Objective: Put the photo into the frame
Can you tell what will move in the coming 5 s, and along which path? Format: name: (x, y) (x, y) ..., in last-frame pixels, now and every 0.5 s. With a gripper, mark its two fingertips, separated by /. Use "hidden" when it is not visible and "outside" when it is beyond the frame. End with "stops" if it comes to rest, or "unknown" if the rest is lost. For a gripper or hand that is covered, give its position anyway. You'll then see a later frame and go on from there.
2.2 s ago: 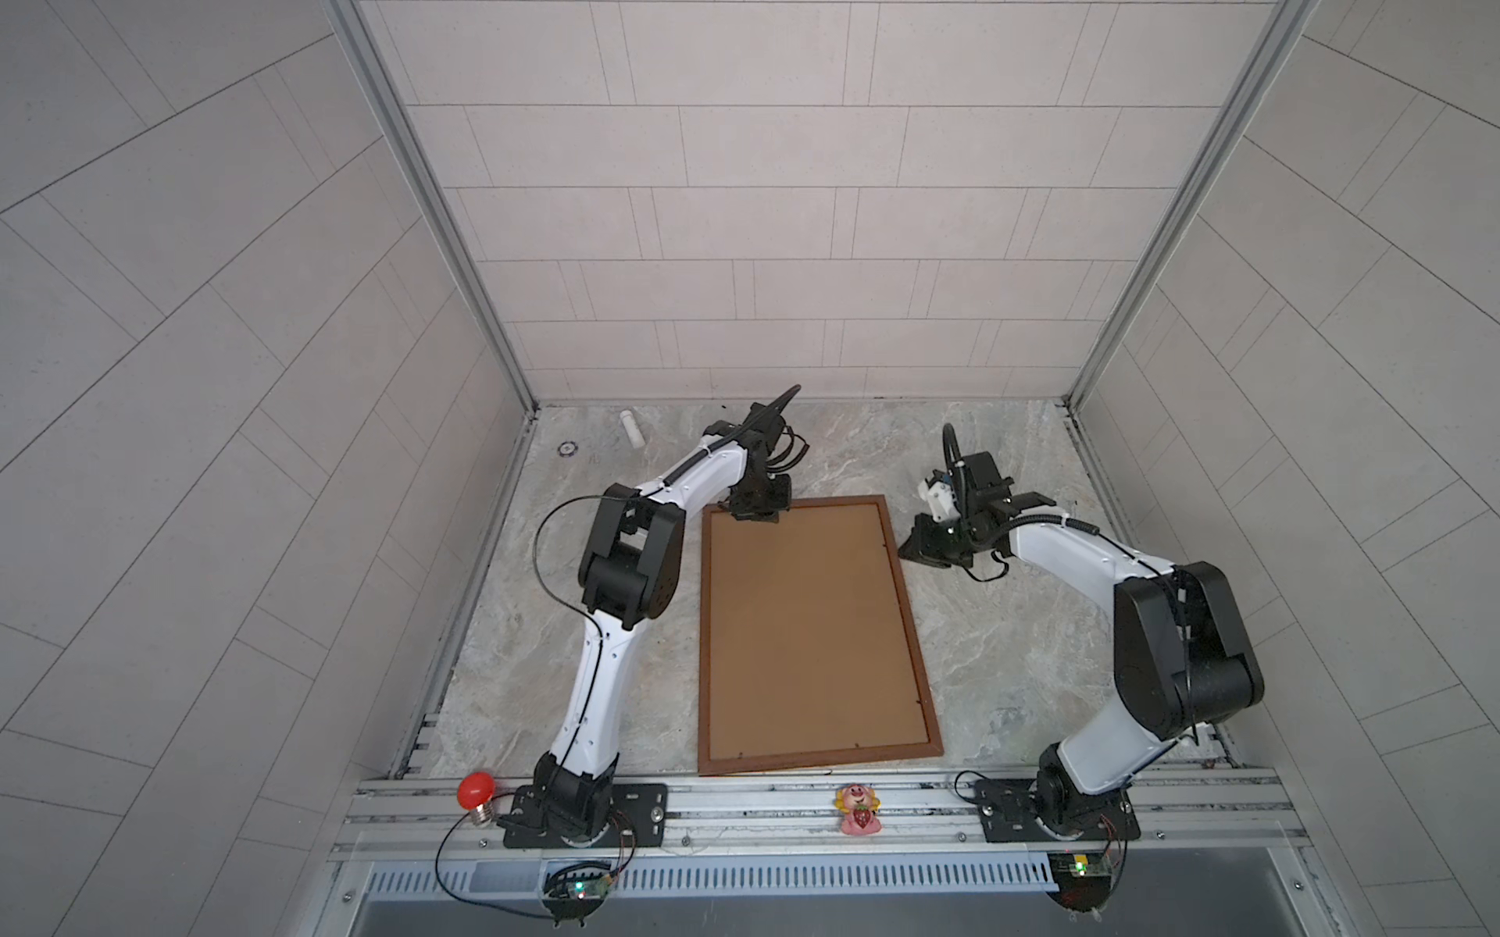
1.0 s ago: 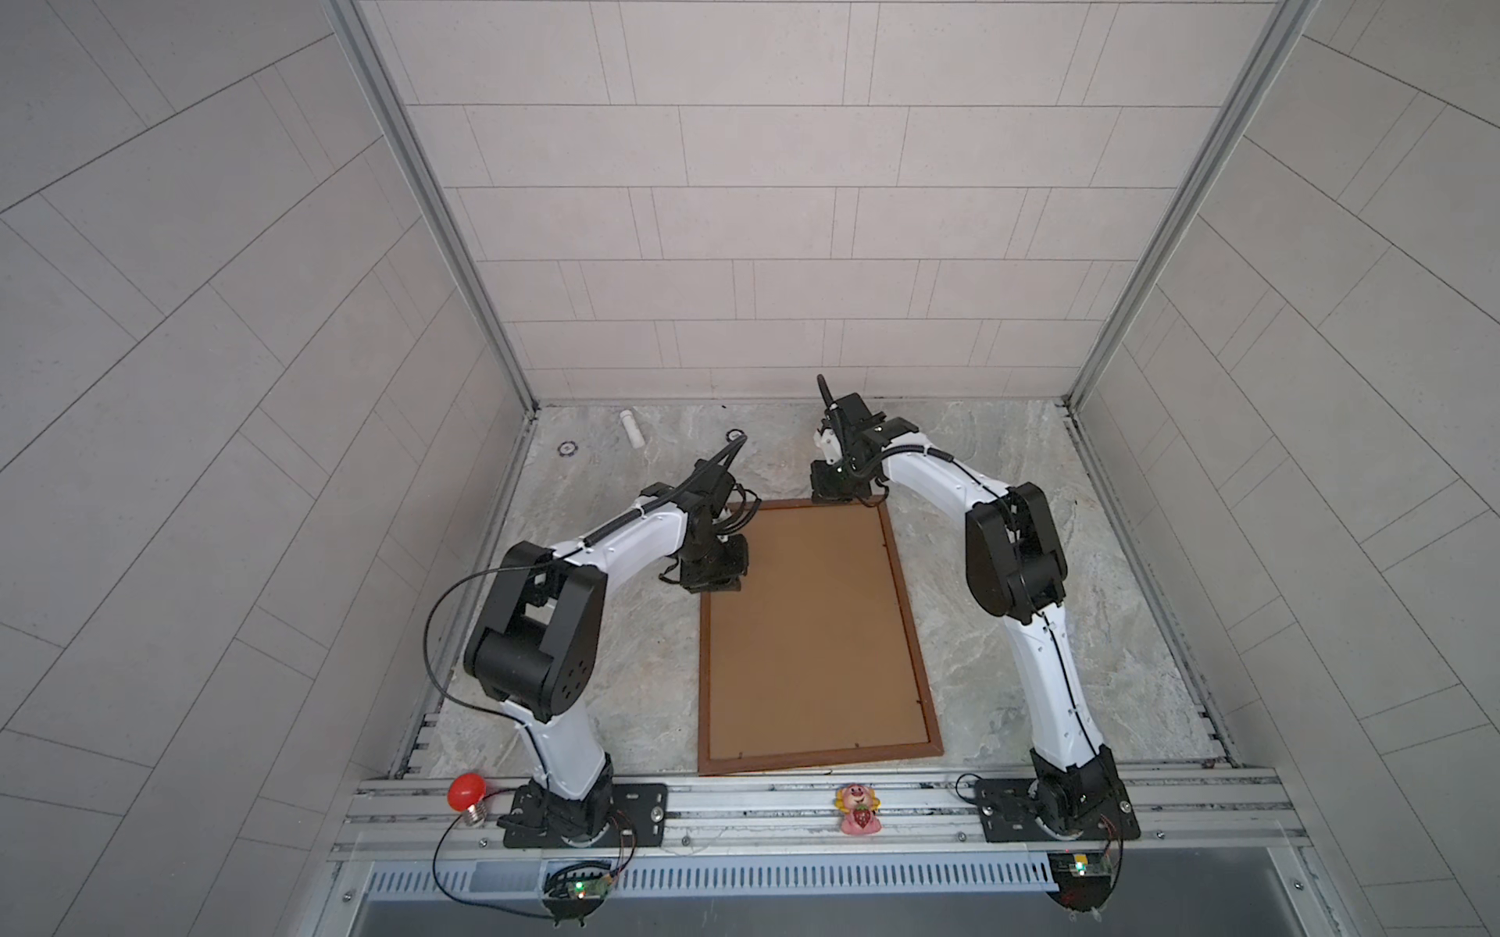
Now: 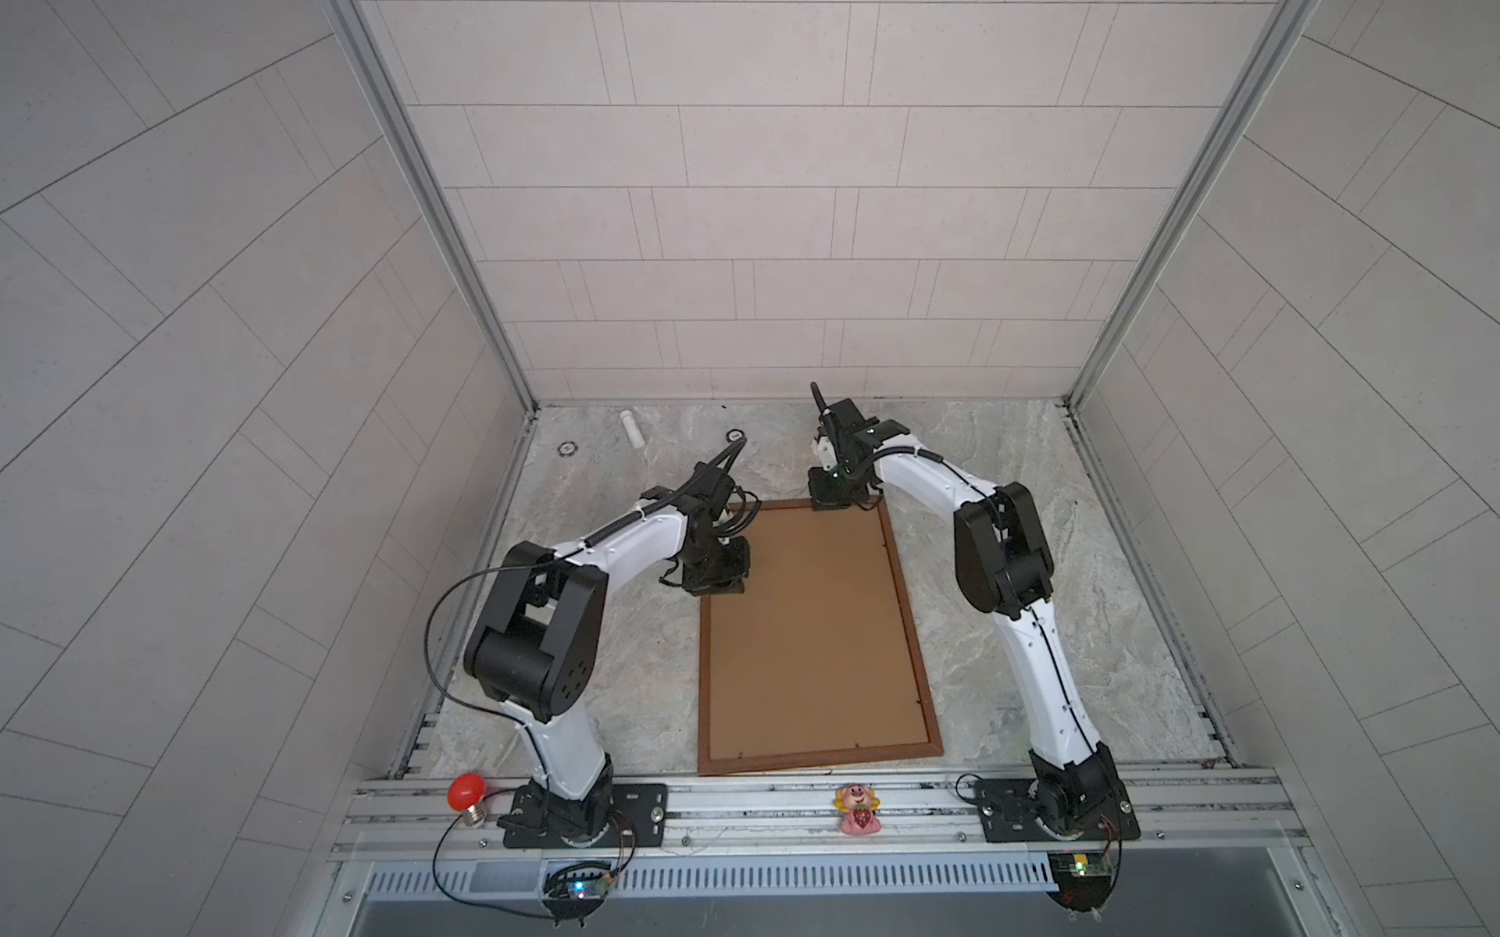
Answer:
left gripper: (734, 593)/(741, 593) (734, 593)/(741, 593) (734, 593)/(741, 593) (734, 593)/(741, 593) (734, 593)/(741, 593) (734, 593)/(741, 593) (734, 593)/(741, 593) (734, 593)/(741, 593) (751, 560)/(758, 560) (798, 489)/(805, 489) (810, 493)/(817, 493)
right gripper: (813, 508)/(818, 506) (813, 504)/(818, 502) (810, 497)/(815, 495) (809, 499)/(813, 497) (809, 502)/(814, 500) (811, 504)/(816, 501) (811, 506)/(816, 504) (813, 515)/(818, 513) (829, 493)/(833, 490) (886, 522)/(888, 518) (895, 553)/(895, 548)

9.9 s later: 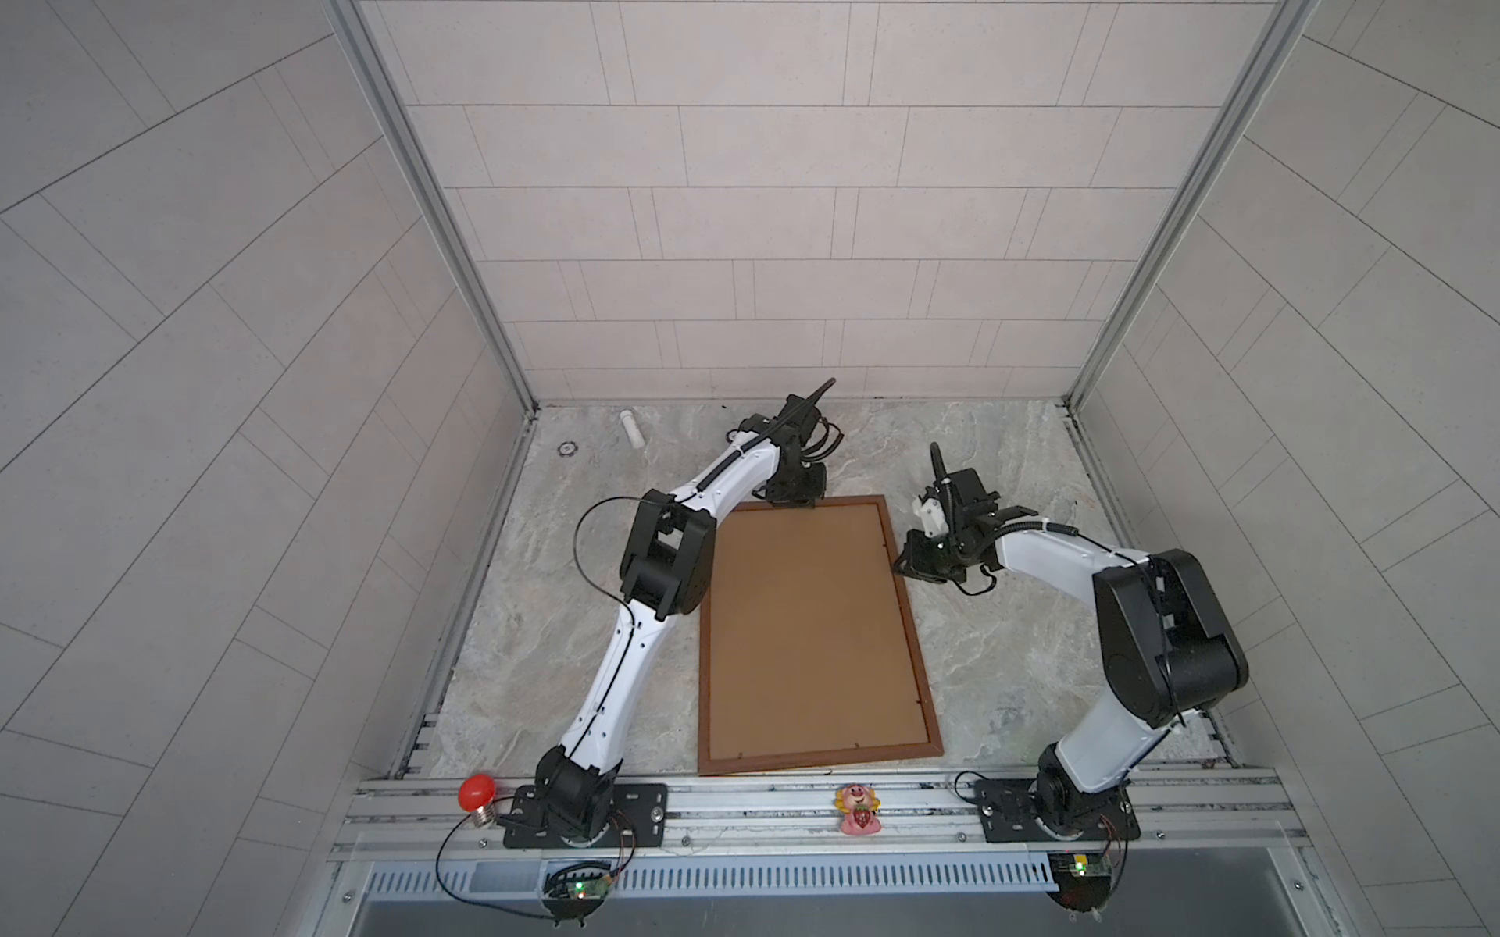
left gripper: (806, 504)/(813, 504) (806, 501)/(813, 501) (806, 503)/(813, 503) (805, 508)/(813, 508) (804, 514)/(811, 514) (766, 527)/(773, 527) (744, 573)/(751, 573) (743, 581)/(750, 581) stops
right gripper: (895, 572)/(895, 567) (895, 572)/(895, 567) (895, 572)/(895, 567) (895, 572)/(895, 567) (893, 572)/(893, 567) (852, 515)/(852, 511) (817, 498)/(821, 495) stops

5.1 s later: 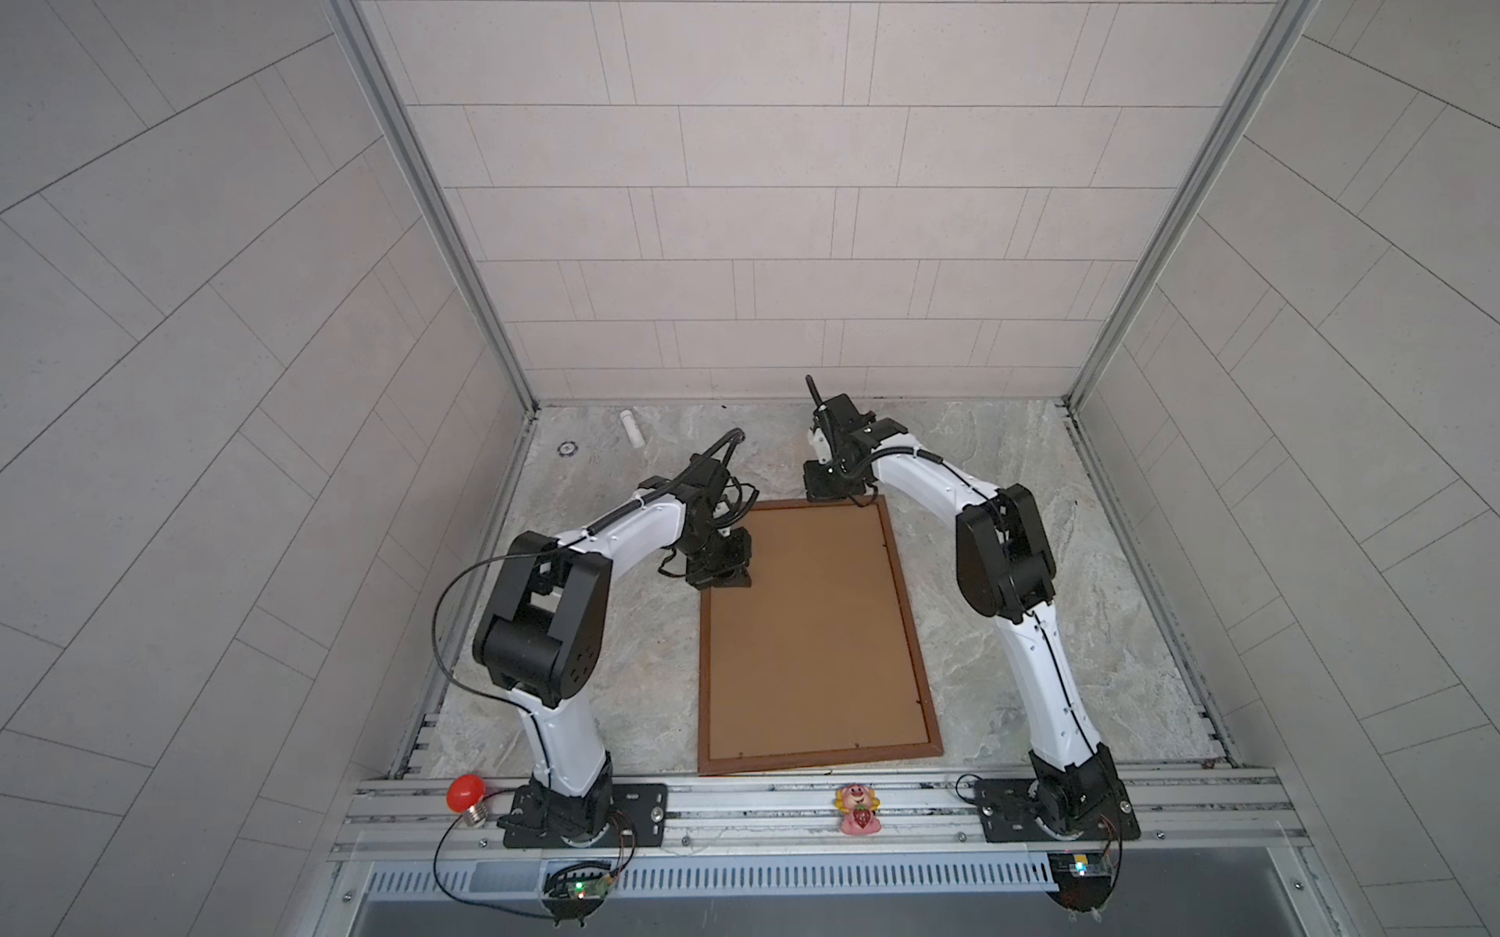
left gripper: (743, 586)/(750, 586) (743, 586)/(750, 586) (743, 586)/(750, 586) (743, 586)/(750, 586) (743, 586)/(750, 586) (742, 586)/(749, 586) (742, 586)/(748, 586) (741, 586)/(748, 586) (736, 583)/(743, 583) (722, 572)/(729, 572) (685, 592)/(692, 592)
right gripper: (806, 499)/(811, 497) (808, 502)/(813, 500) (809, 505)/(813, 503) (809, 506)/(813, 504) (809, 508)/(813, 506) (807, 509)/(811, 507) (804, 510)/(809, 507) (802, 511)/(806, 508) (804, 518)/(809, 515) (823, 508)/(832, 508) (870, 564)/(889, 562)

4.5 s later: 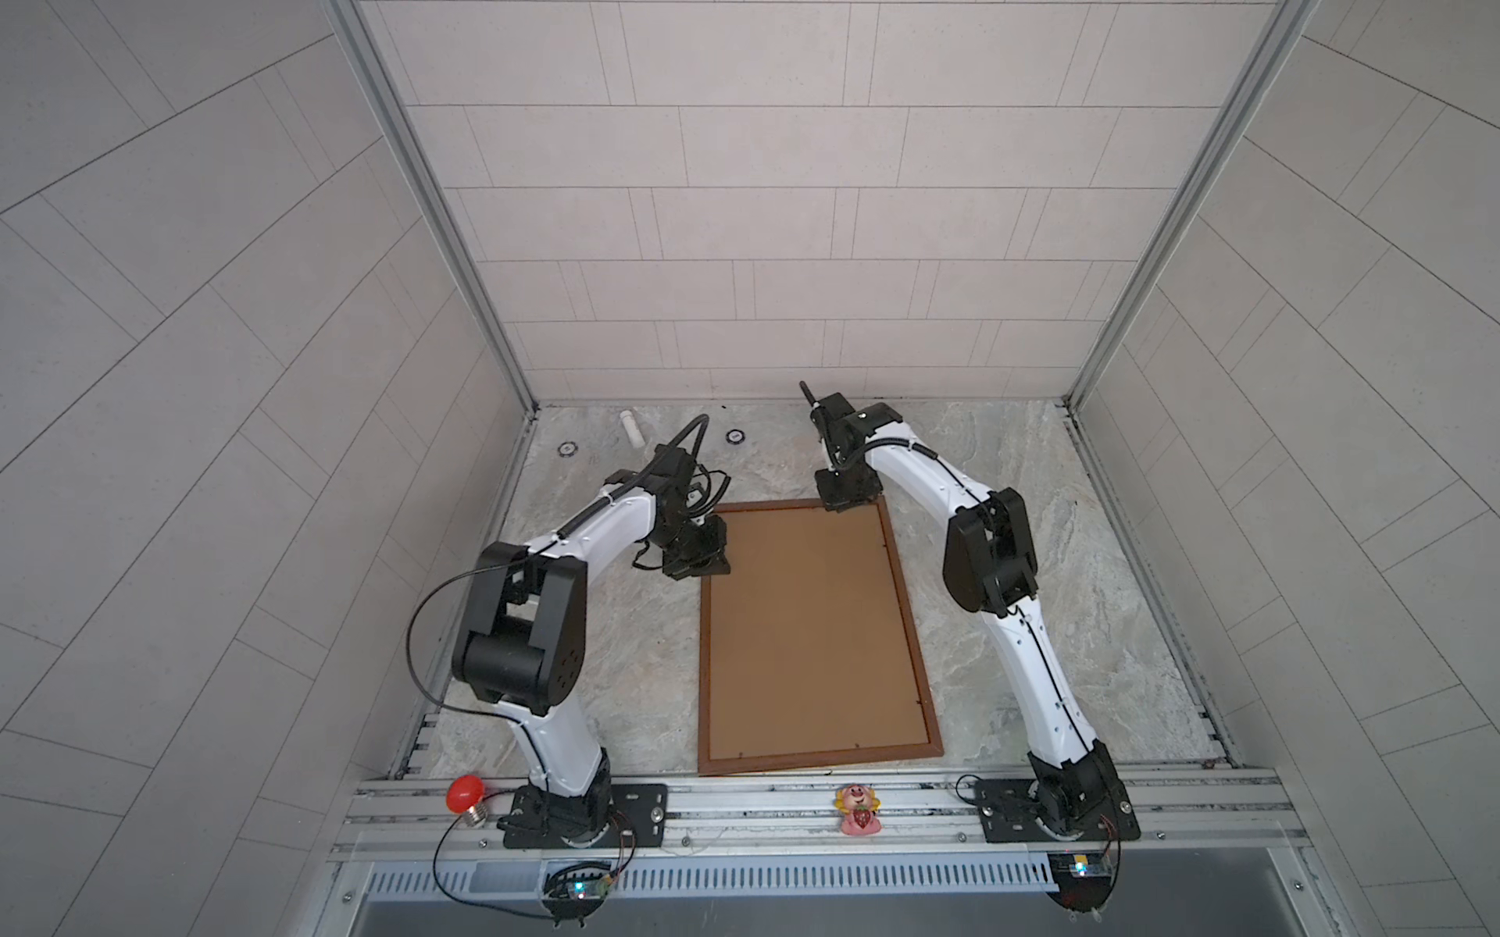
brown wooden picture frame: (806, 623) (806, 623) (806, 623) (806, 623) (800, 622) (791, 609) (767, 580) (747, 561) (734, 555) (724, 552) (716, 553)
left gripper: (722, 572)/(729, 572) (685, 592)/(692, 592) (670, 608)/(677, 607) (685, 612)/(692, 610) (687, 611)/(694, 609) (680, 611)/(688, 609) (691, 608)/(698, 603) (720, 588)/(727, 583) (731, 534)/(732, 535) (736, 472)/(730, 481) (721, 467)/(714, 478)
right gripper: (823, 508)/(832, 508) (870, 564)/(889, 562) (881, 597)/(910, 596) (870, 599)/(906, 601) (864, 584)/(899, 592) (862, 546)/(888, 563) (830, 497)/(838, 516) (789, 482)/(788, 497) (767, 486)/(767, 504) (750, 494)/(753, 517) (743, 500)/(748, 523)

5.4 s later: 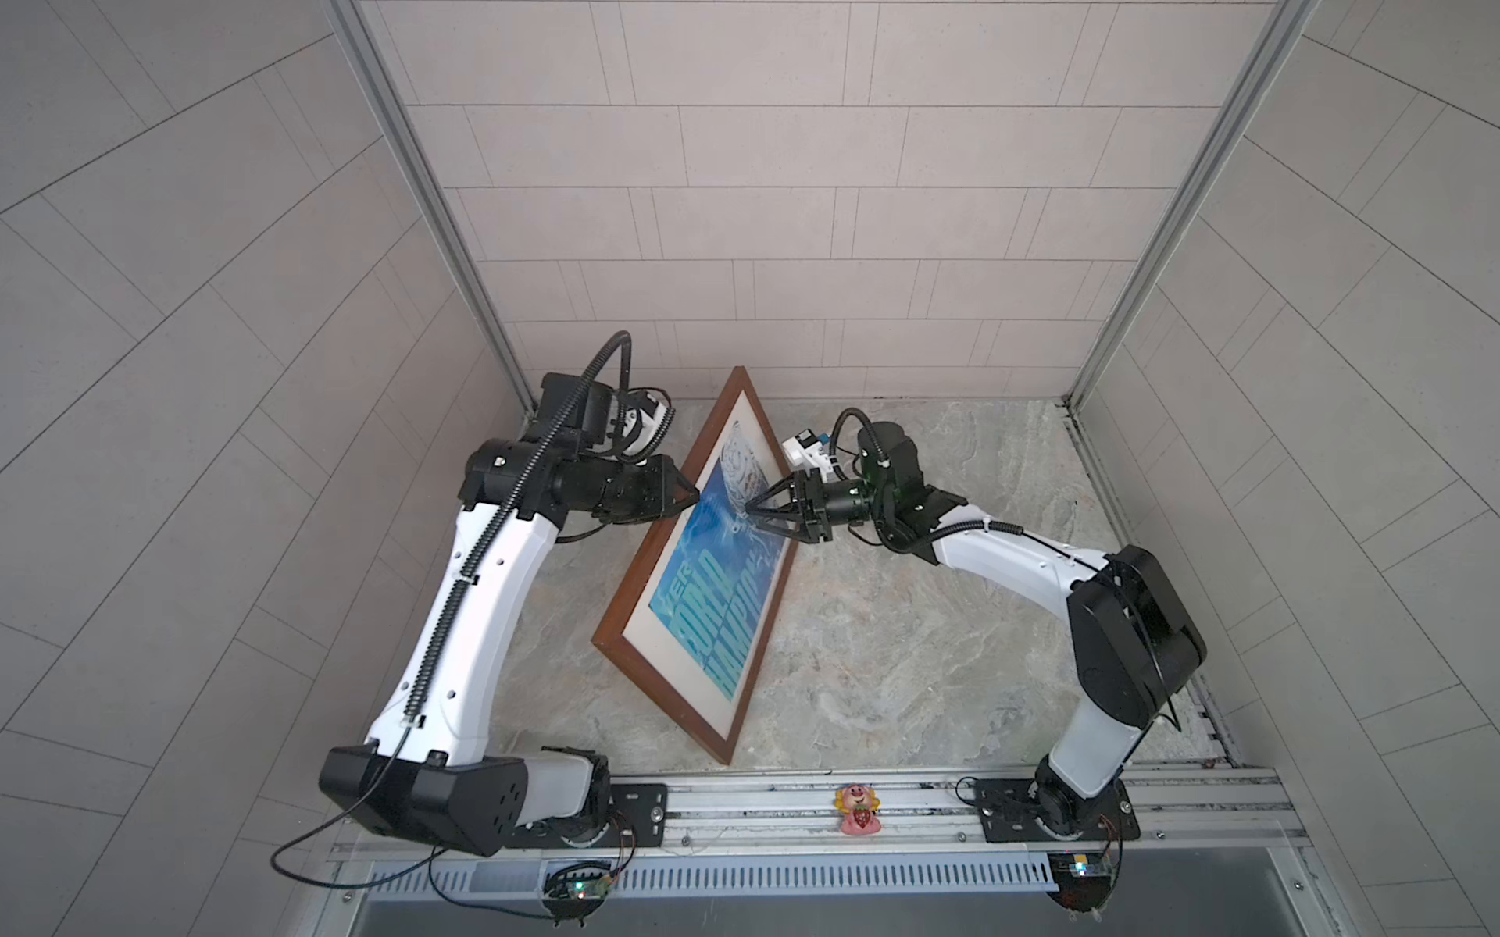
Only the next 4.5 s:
brown wooden picture frame: (712, 555) (792, 553) (828, 561) stops
left gripper: (701, 492)/(696, 501) (734, 515)/(729, 522) (749, 531)/(749, 542) (723, 514)/(731, 538) (698, 498)/(714, 534) (592, 543)/(655, 543) (564, 551)/(654, 533) stops
right gripper: (743, 504)/(748, 525) (867, 466)/(877, 485) (905, 515)/(922, 533) (933, 521)/(945, 550) (961, 527)/(969, 568) (976, 541)/(982, 582) (972, 524)/(977, 566) (967, 520)/(973, 563) (966, 522)/(973, 565) (973, 533)/(976, 577)

